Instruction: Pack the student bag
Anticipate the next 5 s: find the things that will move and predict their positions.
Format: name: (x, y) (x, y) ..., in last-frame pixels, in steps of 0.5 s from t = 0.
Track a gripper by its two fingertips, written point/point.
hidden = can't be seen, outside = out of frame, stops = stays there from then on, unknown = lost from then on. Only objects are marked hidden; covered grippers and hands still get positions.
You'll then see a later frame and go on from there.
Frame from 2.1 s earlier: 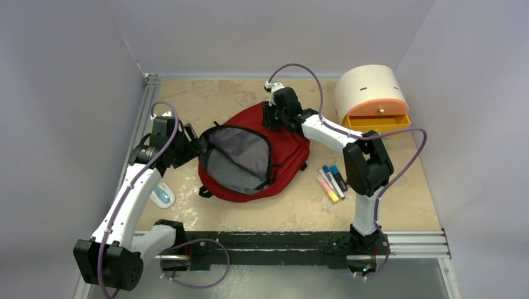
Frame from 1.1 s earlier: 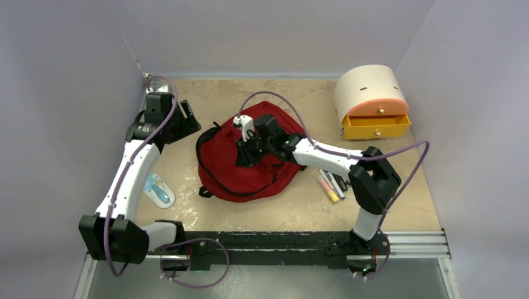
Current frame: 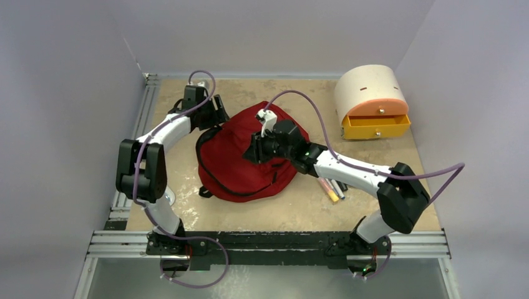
robot's left gripper: (215, 124)/(229, 119) (215, 126)/(227, 122) (219, 125)/(225, 123) (220, 125)/(226, 123) (224, 124)/(224, 124) (223, 113)/(223, 113) (223, 113)/(224, 113) (224, 111)/(225, 111) (225, 111)/(225, 111) (220, 113)/(221, 113) (207, 120)/(207, 120)
robot's right gripper: (243, 156)/(248, 153) (244, 156)/(249, 153) (245, 157)/(250, 155) (245, 157)/(250, 154) (244, 156)/(251, 153) (229, 136)/(244, 126) (233, 128)/(242, 115) (227, 119)/(231, 106) (229, 124)/(230, 117) (232, 119)/(232, 119) (243, 106)/(243, 106)

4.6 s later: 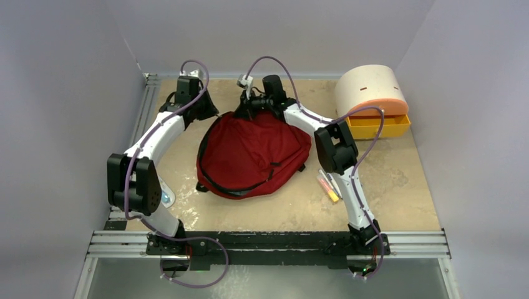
red backpack: (251, 153) (251, 144) (253, 144) (255, 146) (255, 146) (255, 146) (254, 145) (254, 145) (254, 139) (258, 133) (257, 136)
robot's left gripper: (217, 112)/(217, 111) (204, 123)/(204, 123) (201, 130)/(202, 129) (200, 135)/(201, 135) (201, 136)/(201, 136) (201, 138)/(202, 138) (201, 138)/(202, 138) (199, 134)/(200, 134) (198, 131)/(199, 130) (200, 129)/(200, 129) (199, 139)/(200, 139)
robot's right gripper: (234, 115)/(234, 115) (246, 102)/(246, 102) (250, 101)/(253, 100) (241, 109)/(245, 94) (215, 132)/(211, 114) (214, 134)/(210, 119) (208, 129)/(208, 129) (209, 121)/(209, 121) (218, 104)/(218, 104) (239, 87)/(239, 87) (246, 100)/(252, 96)

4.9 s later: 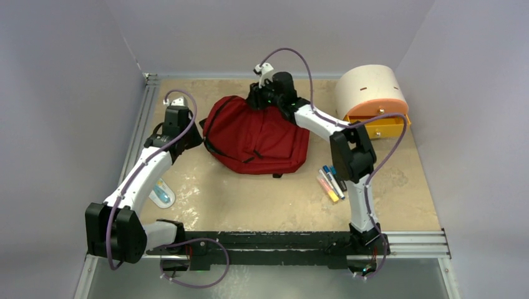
robot's left gripper: (199, 138)/(200, 138) (199, 144)/(200, 144) (202, 146)/(202, 146) (201, 134)/(202, 133) (201, 129)/(202, 128) (202, 130)/(202, 129) (203, 130)/(203, 130) (203, 126)/(204, 126) (204, 128)/(204, 127) (199, 112)/(210, 108) (204, 126)/(215, 121)
robot's right gripper: (246, 100)/(252, 97) (223, 120)/(224, 106) (219, 147)/(218, 135) (213, 146)/(217, 135) (207, 148)/(211, 136) (199, 142)/(205, 130) (200, 134)/(202, 131) (198, 135)/(203, 127) (199, 131)/(200, 128) (202, 136)/(202, 136) (205, 150)/(205, 150)

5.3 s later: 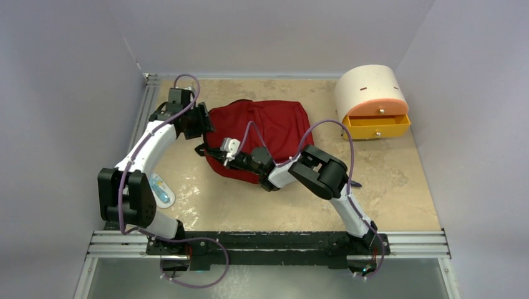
robot's left gripper: (202, 134)/(214, 130) (206, 138)/(209, 137) (211, 143)/(211, 142) (215, 145)/(216, 145) (209, 144)/(210, 143) stops
robot's right gripper: (205, 151)/(205, 151) (205, 152)/(205, 152) (212, 154)/(212, 154) (217, 157)/(217, 157) (206, 152)/(206, 152) (202, 148)/(203, 147) (201, 149)/(203, 147) (202, 149)/(203, 146) (202, 149)/(204, 146) (203, 145)/(203, 145) (211, 155)/(211, 155)

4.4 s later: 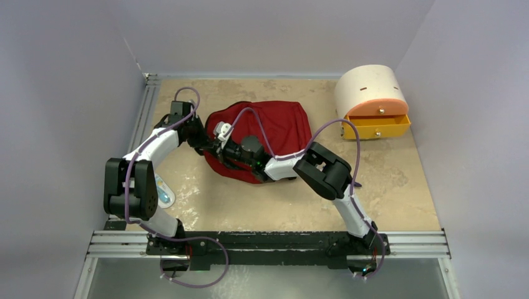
robot's left gripper: (211, 142)/(211, 142) (210, 143)/(211, 143) (211, 142)/(211, 142) (208, 139)/(208, 139) (208, 139)/(209, 139) (194, 135)/(202, 128) (201, 155)/(209, 147) (217, 150)/(218, 150) (202, 145)/(203, 144) (197, 139)/(197, 138) (197, 136)/(198, 136)
robot's right gripper: (202, 145)/(202, 145) (208, 152)/(208, 152) (216, 160)/(216, 160) (228, 168)/(228, 168) (235, 171)/(235, 171) (219, 165)/(219, 165) (207, 154)/(207, 154) (211, 158)/(211, 158) (221, 163)/(221, 163) (230, 169)/(230, 169) (238, 176)/(236, 171)

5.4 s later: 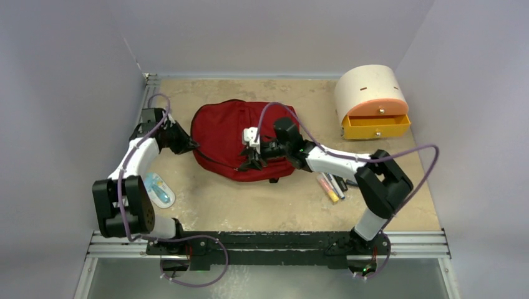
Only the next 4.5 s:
robot's left gripper: (198, 145)/(199, 145) (204, 165)/(212, 160) (203, 159)/(212, 153) (202, 167)/(212, 161) (207, 166)/(210, 164) (207, 141)/(207, 141) (200, 130)/(209, 125) (222, 168)/(230, 162) (230, 169)/(235, 165) (230, 175)/(235, 171)
robot's right gripper: (239, 166)/(239, 156) (258, 140)/(266, 133) (264, 164)/(273, 154) (259, 171)/(266, 162) (259, 168)/(261, 165) (252, 166)/(252, 166) (243, 163)/(243, 163) (245, 158)/(245, 158) (246, 157)/(246, 157) (251, 145)/(251, 145)

